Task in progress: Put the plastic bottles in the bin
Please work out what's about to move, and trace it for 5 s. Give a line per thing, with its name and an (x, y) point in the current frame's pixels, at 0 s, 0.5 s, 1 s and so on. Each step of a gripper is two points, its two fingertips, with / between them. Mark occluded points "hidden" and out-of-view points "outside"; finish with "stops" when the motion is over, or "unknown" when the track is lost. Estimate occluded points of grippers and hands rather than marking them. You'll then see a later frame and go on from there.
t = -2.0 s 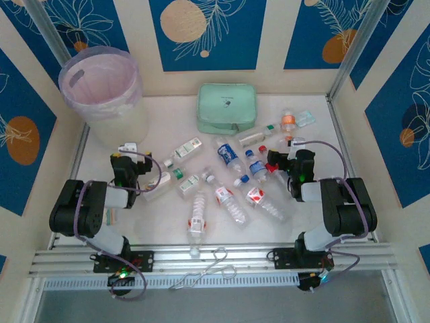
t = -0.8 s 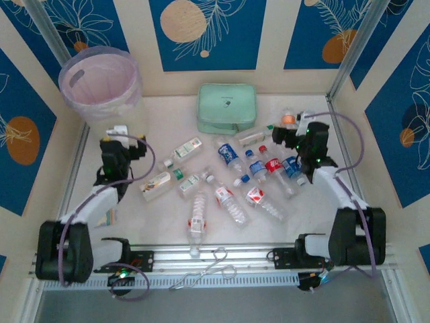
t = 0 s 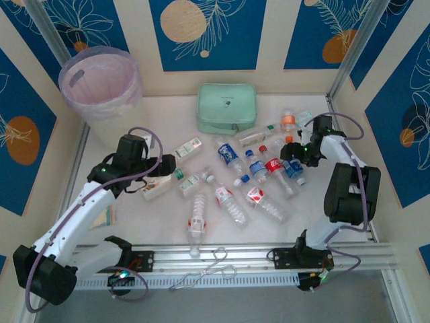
bin with pink liner: (105, 98) (105, 98) (105, 98) (105, 98) (105, 98) (105, 98) (105, 98) (110, 101) (117, 106) (124, 111) (126, 112)
blue-label bottle with white cap: (288, 161) (284, 153) (258, 131) (233, 130) (208, 130) (161, 104) (113, 78) hidden hidden hidden hidden
robot's left gripper: (148, 163)/(171, 162) (155, 156)/(178, 153) (187, 137)/(202, 133) (196, 124)/(211, 122) (201, 121)/(209, 119) (168, 77)/(177, 75) (85, 53)/(93, 48) (95, 82)/(102, 80) (116, 107)/(123, 107) (142, 121)/(149, 121) (130, 110)/(152, 111)
robot's right gripper: (284, 158)/(302, 162) (291, 155)/(299, 157) (250, 134)/(255, 134) (217, 137)/(220, 137) (210, 132)/(214, 132) (220, 129)/(233, 129) (227, 134)/(244, 136) (248, 129)/(266, 135) (250, 129)/(268, 136) (281, 137)/(301, 147) (296, 133)/(313, 136)

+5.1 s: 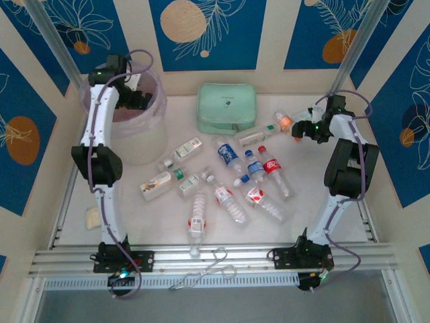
orange-label bottle with orange cap: (286, 124) (286, 124) (287, 122) (297, 112) (267, 113) (226, 119) (218, 118) (202, 104) (178, 81) (125, 71) (123, 94)
robot's left gripper: (127, 106)/(150, 108) (102, 81)/(129, 82) (118, 102)/(140, 100) (123, 108)/(143, 104) (154, 106)/(172, 104) (204, 121)/(222, 123) (211, 119)/(227, 119) (216, 115)/(226, 115) (178, 80)/(189, 79) (113, 67)/(125, 64) (124, 103)/(134, 102)
robot's right gripper: (295, 135)/(312, 137) (288, 135)/(306, 132) (288, 133)/(297, 131) (298, 128)/(308, 126) (266, 122)/(276, 122) (225, 135)/(233, 134) (216, 137)/(223, 134) (215, 139)/(227, 133) (232, 144)/(253, 137) (245, 148)/(267, 143) (253, 151)/(275, 146)

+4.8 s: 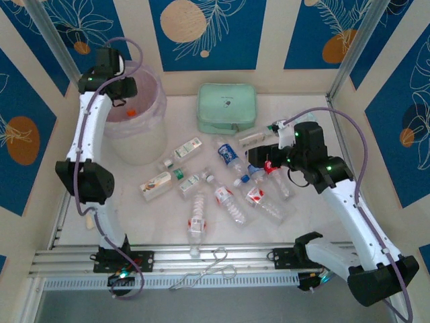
cola bottle with red cap: (276, 173) (276, 173) (276, 173) (276, 173) (276, 173) (276, 173) (279, 170) (291, 152) (281, 131) (250, 143) (237, 147)
robot's left gripper: (120, 90)/(131, 88) (133, 121)/(143, 122) (136, 129)/(154, 129) (131, 119)/(154, 120) (108, 96)/(137, 97) (159, 139)/(184, 144) (167, 147)/(191, 152) (174, 143)/(197, 144) (209, 132)/(227, 133) (226, 132)/(241, 135) (234, 130)/(241, 131)
robot's right gripper: (251, 152)/(273, 147) (255, 148)/(277, 146) (266, 140)/(287, 142) (270, 137)/(290, 142) (280, 155)/(302, 158) (279, 172)/(298, 171) (275, 187)/(291, 186) (295, 166)/(304, 167) (267, 148)/(273, 148) (237, 165)/(242, 164) (236, 167)/(241, 165)

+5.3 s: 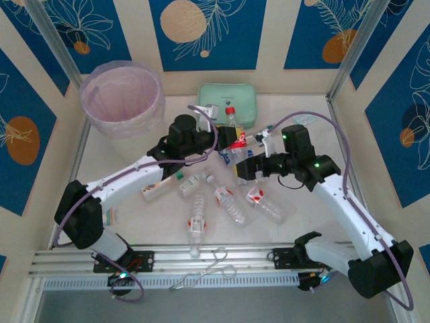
cola bottle with red cap: (237, 146) (197, 101) (122, 77) (122, 96) (125, 104) (129, 112) (132, 117) (133, 116) (133, 116) (133, 116) hidden
ribbed water bottle with red-and-white label: (197, 221) (197, 221) (197, 221) (197, 221) (197, 221) (197, 221) (197, 221) (197, 221) (197, 221) (201, 211) (214, 170)
robot's left gripper: (232, 129)/(239, 131) (186, 85)/(196, 85) (100, 57)/(112, 54) (113, 88)/(124, 88) (127, 116)/(136, 117) (123, 117)/(144, 119) (97, 91)/(125, 93) (91, 92)/(123, 93) (98, 99)/(129, 99) (108, 101)/(139, 104) (157, 117)/(180, 123)
robot's right gripper: (235, 168)/(250, 162) (263, 157)/(283, 160) (273, 161)/(296, 168) (275, 163)/(299, 170) (277, 162)/(301, 170) (282, 161)/(305, 170) (273, 171)/(298, 179) (218, 205)/(239, 202) (191, 225)/(209, 221) (194, 218)/(205, 216) (215, 175)/(223, 171)

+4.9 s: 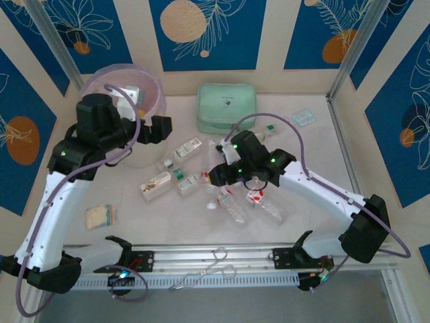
ribbed water bottle with red-and-white label: (213, 173) (220, 158) (222, 156) (223, 147) (209, 111) (157, 76) (132, 87) (127, 102) (132, 112) hidden hidden
robot's left gripper: (145, 113)/(170, 119) (204, 136)/(223, 143) (222, 142)/(232, 145) (224, 138)/(234, 141) (215, 93)/(225, 96) (137, 59)/(148, 58) (103, 61)/(115, 60) (125, 98)/(135, 99) (134, 112)/(147, 113) (118, 98)/(143, 101) (109, 79)/(138, 80)
robot's right gripper: (211, 179)/(219, 176) (223, 166)/(228, 162) (226, 164)/(231, 160) (228, 166)/(242, 156) (257, 160)/(279, 158) (271, 157)/(295, 160) (269, 158)/(292, 162) (270, 154)/(293, 158) (270, 149)/(294, 153) (269, 144)/(292, 148) (245, 151)/(267, 147)

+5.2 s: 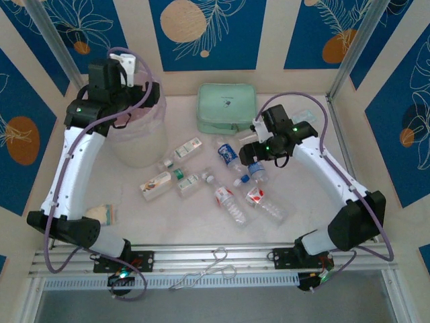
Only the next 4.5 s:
small blue-label bottle with blue cap: (256, 168) (256, 168) (256, 168) (258, 166) (263, 149) (239, 140) (223, 139) (220, 137) (184, 114) (125, 77)
robot's left gripper: (124, 84)/(152, 87) (146, 104)/(172, 109) (153, 118)/(178, 122) (154, 118)/(179, 122) (167, 113)/(188, 115) (191, 113)/(208, 113) (214, 124)/(226, 123) (219, 126)/(227, 125) (190, 95)/(199, 95) (111, 60)/(126, 59)
robot's right gripper: (246, 159)/(267, 153) (252, 178)/(269, 170) (254, 174)/(271, 168) (258, 177)/(271, 173) (266, 162)/(279, 161) (238, 148)/(245, 148) (223, 153)/(229, 151) (222, 153)/(228, 152) (243, 142)/(259, 140) (262, 148)/(280, 151)

